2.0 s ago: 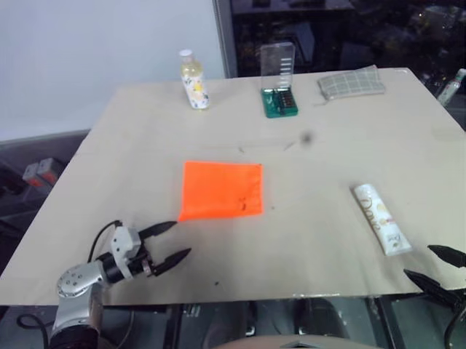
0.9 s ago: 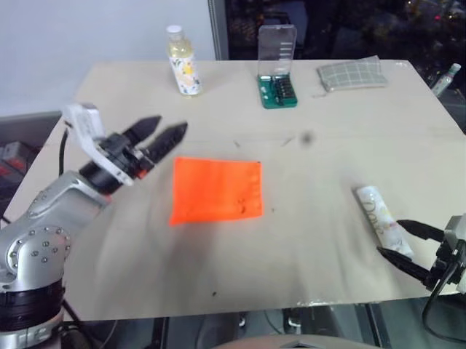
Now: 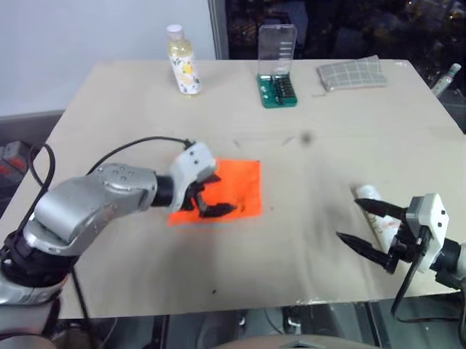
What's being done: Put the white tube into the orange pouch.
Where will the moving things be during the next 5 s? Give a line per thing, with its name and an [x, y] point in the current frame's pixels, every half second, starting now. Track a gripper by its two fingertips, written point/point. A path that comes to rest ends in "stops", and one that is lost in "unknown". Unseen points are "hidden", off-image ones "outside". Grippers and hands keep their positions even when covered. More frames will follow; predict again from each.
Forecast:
orange drawstring pouch: [216, 190] [233, 189] [230, 194] [232, 193] stops
left gripper: [221, 179]/[237, 207] [185, 156]/[186, 179] [197, 168]/[200, 194] [218, 189]/[223, 219] [232, 202]/[238, 233] [239, 203]/[243, 224] [241, 195]/[245, 208] [242, 188]/[248, 214] [242, 195]/[246, 222] [240, 201]/[243, 226] [237, 205]/[240, 220]
right gripper: [355, 200]/[336, 233] [353, 206]/[334, 237] [347, 203]/[328, 235] [343, 205]/[326, 237] [342, 207]/[324, 238] [340, 206]/[321, 239] [340, 205]/[321, 238] [341, 206]/[321, 237] [339, 205]/[319, 240] stops

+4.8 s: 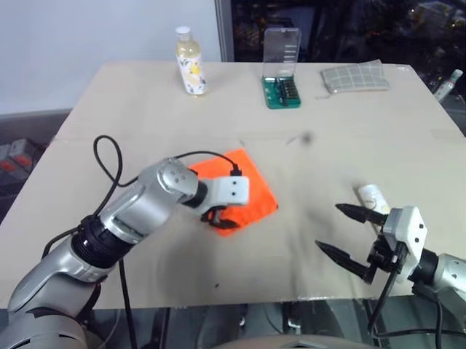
orange drawstring pouch: [233, 190] [233, 188] [237, 182] [236, 181] [235, 180] [235, 181] [233, 181] stops
white Dove tube: [383, 222] [383, 222] [383, 222] [359, 212] [334, 203] [297, 194] [259, 186] [245, 183] [248, 186] stops
left gripper: [236, 204]/[240, 225] [239, 207]/[242, 213] [253, 181]/[256, 185] [256, 174]/[259, 177] [259, 167]/[261, 170] [262, 174]/[264, 176] [262, 185]/[265, 188] [254, 179]/[257, 182] [242, 133]/[246, 136] [253, 147]/[257, 159] [260, 172]/[264, 186]
right gripper: [335, 205]/[315, 241] [337, 205]/[316, 240] [374, 207]/[344, 228] [356, 204]/[335, 219] [339, 200]/[325, 211] [308, 193]/[299, 202] [274, 180]/[269, 193] [267, 167]/[258, 185] [296, 156]/[277, 173] [319, 159]/[298, 176] [324, 164]/[303, 182]

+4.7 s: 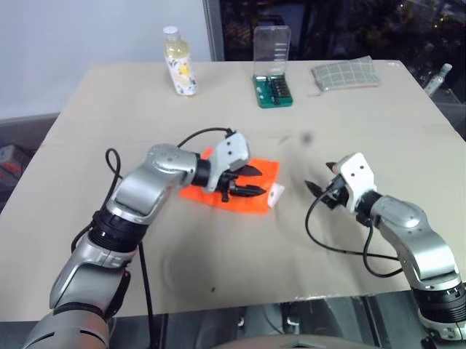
orange drawstring pouch: [232, 182] [231, 183] [230, 183] [229, 182] [228, 182] [237, 180] [232, 171] [235, 170] [238, 169] [235, 167] [227, 164]
white Dove tube: [249, 186] [248, 186] [247, 186] [246, 185] [244, 185] [248, 182] [232, 177] [235, 174] [238, 171] [236, 168] [229, 164]
left gripper: [263, 174]/[267, 191] [259, 170]/[262, 182] [254, 167]/[257, 174] [238, 161]/[245, 170] [227, 141]/[245, 161] [191, 185]/[208, 204] [194, 152]/[209, 173] [216, 161]/[227, 181] [237, 171]/[244, 188] [243, 168]/[247, 177] [235, 148]/[238, 152]
right gripper: [325, 164]/[304, 181] [323, 165]/[302, 182] [320, 166]/[299, 183] [306, 166]/[289, 186] [280, 164]/[267, 187] [280, 171]/[271, 196] [266, 173]/[253, 198] [284, 172]/[269, 196] [303, 172]/[286, 193] [308, 167]/[290, 187] [300, 157]/[282, 177]

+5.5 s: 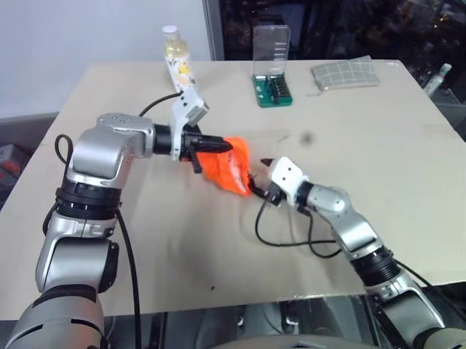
orange drawstring pouch: [220, 163] [218, 164] [224, 169] [234, 177] [243, 185] [245, 184] stops
white Dove tube: [221, 163] [218, 164] [226, 170] [238, 178] [250, 187] [251, 185] [251, 184] [252, 183] [252, 185] stops
left gripper: [231, 145]/[233, 148] [228, 143]/[231, 146] [233, 144]/[237, 149] [242, 146]/[248, 154] [252, 149]/[260, 159] [276, 140]/[281, 148] [297, 137]/[301, 141] [315, 135]/[317, 137] [311, 142]/[313, 145] [307, 150]/[308, 152] [304, 157]/[306, 160]
right gripper: [261, 161]/[248, 184] [254, 166]/[246, 180] [272, 151]/[265, 159] [294, 129]/[289, 134] [316, 107]/[312, 110] [315, 103]/[311, 106] [314, 102]/[310, 105] [313, 101]/[309, 105] [306, 117]/[303, 120] [299, 132]/[297, 136] [295, 141]/[292, 144]

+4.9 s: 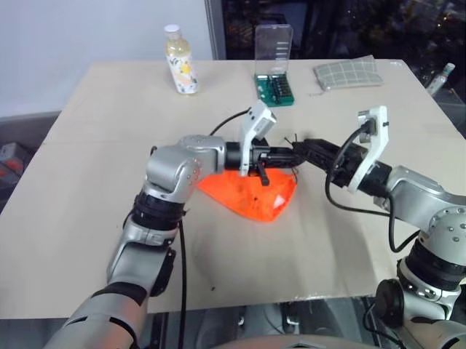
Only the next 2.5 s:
orange drawstring pouch: [248, 185] [248, 185] [248, 185] [247, 179] [258, 178] [256, 180]
left gripper: [304, 156]/[306, 159] [305, 158]/[307, 161] [306, 160]/[308, 163] [295, 165]/[297, 167] [293, 166]/[295, 168] [271, 150]/[286, 170]
right gripper: [294, 142]/[292, 145] [296, 139]/[294, 141] [298, 135]/[296, 138] [347, 48]/[345, 51] [387, 41]/[384, 44] [392, 161]/[372, 172]

